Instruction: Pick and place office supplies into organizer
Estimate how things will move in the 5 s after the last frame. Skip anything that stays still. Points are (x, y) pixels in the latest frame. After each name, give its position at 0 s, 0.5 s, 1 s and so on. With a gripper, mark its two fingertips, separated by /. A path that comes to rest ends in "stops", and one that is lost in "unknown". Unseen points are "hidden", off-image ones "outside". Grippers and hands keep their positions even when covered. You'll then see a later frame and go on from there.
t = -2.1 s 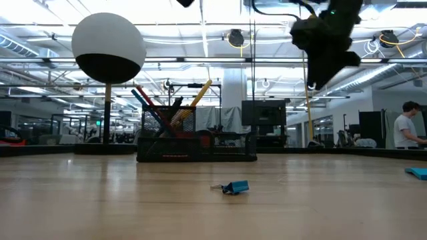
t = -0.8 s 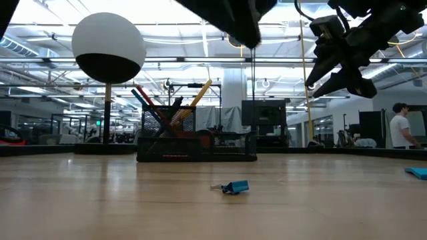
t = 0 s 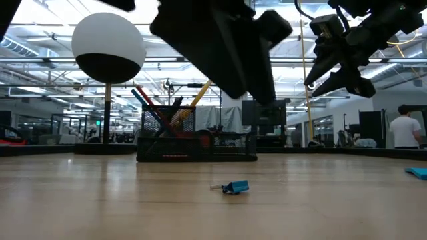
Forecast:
robot's left gripper: (266, 97)/(241, 92) (271, 121)/(245, 116) (238, 169)/(209, 171) (249, 168)/(221, 171) (251, 148)/(221, 140) (273, 145)/(252, 144) (269, 148)/(246, 151) (260, 155)/(234, 159) (254, 189)/(226, 199) (247, 195)/(232, 200) (243, 197)/(235, 199)

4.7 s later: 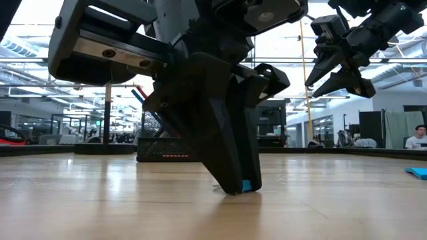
blue binder clip: (235, 186) (235, 186) (234, 157) (234, 121) (232, 90) (211, 83) (192, 93) (180, 106) (177, 115) (177, 117) hidden
robot's left gripper: (243, 196)/(236, 199) (243, 187)/(236, 189) (246, 152)/(240, 153) (235, 119)/(231, 119) (239, 80)/(238, 79) (218, 81)/(218, 81) (194, 79)/(194, 78) (186, 103)/(185, 102) (183, 113)/(182, 113) stops
robot's right gripper: (307, 82)/(314, 91) (307, 82)/(314, 91) (307, 82)/(314, 91) (307, 82)/(313, 91) (301, 75)/(307, 85) (300, 74)/(306, 84) (300, 74)/(306, 84) (296, 70)/(303, 80) (294, 72)/(301, 82) stops

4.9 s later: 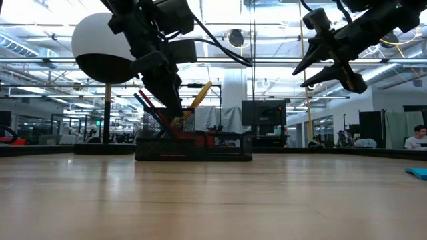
robot's left gripper: (183, 115)/(181, 114) (183, 114)/(181, 112) (201, 65)/(199, 59) (207, 36)/(208, 27) (207, 36)/(210, 25) (207, 37)/(209, 27) (206, 38)/(209, 29) (204, 42)/(206, 34) (199, 48)/(200, 41) stops
robot's right gripper: (294, 72)/(301, 82) (291, 68)/(298, 78) (286, 42)/(288, 55) outside/(294, 10) outside/(336, 7) (409, 28)/(394, 46) outside outside outside outside outside

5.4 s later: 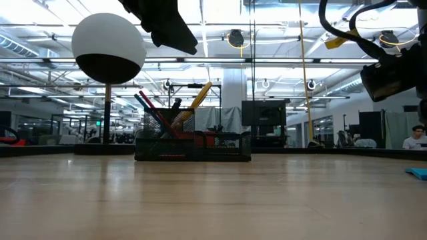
blue sticky note pad: (419, 173) (419, 173) (419, 170) (417, 165) (404, 160) (327, 139) (263, 113) (232, 100) (218, 112) stops
robot's left gripper: (196, 52)/(197, 45) (194, 53)/(195, 47) (194, 53)/(195, 47) (195, 54)/(196, 48) (195, 55)/(196, 49) (191, 24)/(193, 16) (184, 15)/(187, 7) stops
robot's right gripper: outside outside outside outside outside (348, 134)/(348, 135) (263, 105)/(264, 107) (238, 98)/(239, 99) (222, 113)/(222, 115) (221, 113)/(223, 117) (220, 113)/(224, 119)

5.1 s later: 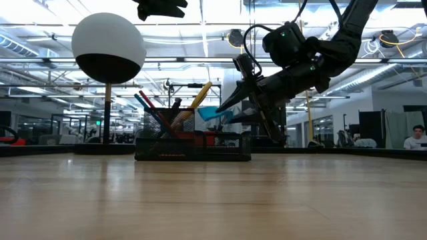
blue sticky note pad: (216, 115) (214, 124) (230, 148) (234, 153) stops
black mesh desk organizer: (190, 138) (190, 138) (200, 139) stops
robot's left gripper: (184, 15)/(187, 7) (185, 14)/(187, 6) (185, 15)/(187, 6) (185, 14)/(188, 5) outside outside outside outside outside outside outside
robot's right gripper: (220, 112)/(225, 121) (220, 106)/(231, 128) (240, 106)/(253, 126) (226, 81)/(234, 103) (219, 40)/(220, 63) (227, 10)/(223, 33) (228, 2)/(223, 25) outside outside outside outside

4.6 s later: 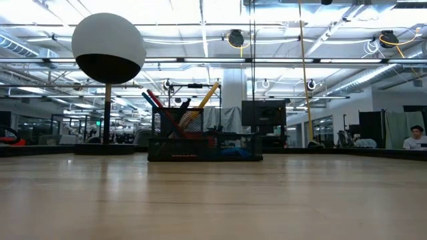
robot's left gripper: outside outside outside outside outside outside (95, 5)/outside (102, 40)/(91, 25) (100, 57)/(88, 48) stops
robot's right gripper: outside outside outside outside outside outside outside (336, 5)/(327, 26) (328, 66)/(322, 79) stops

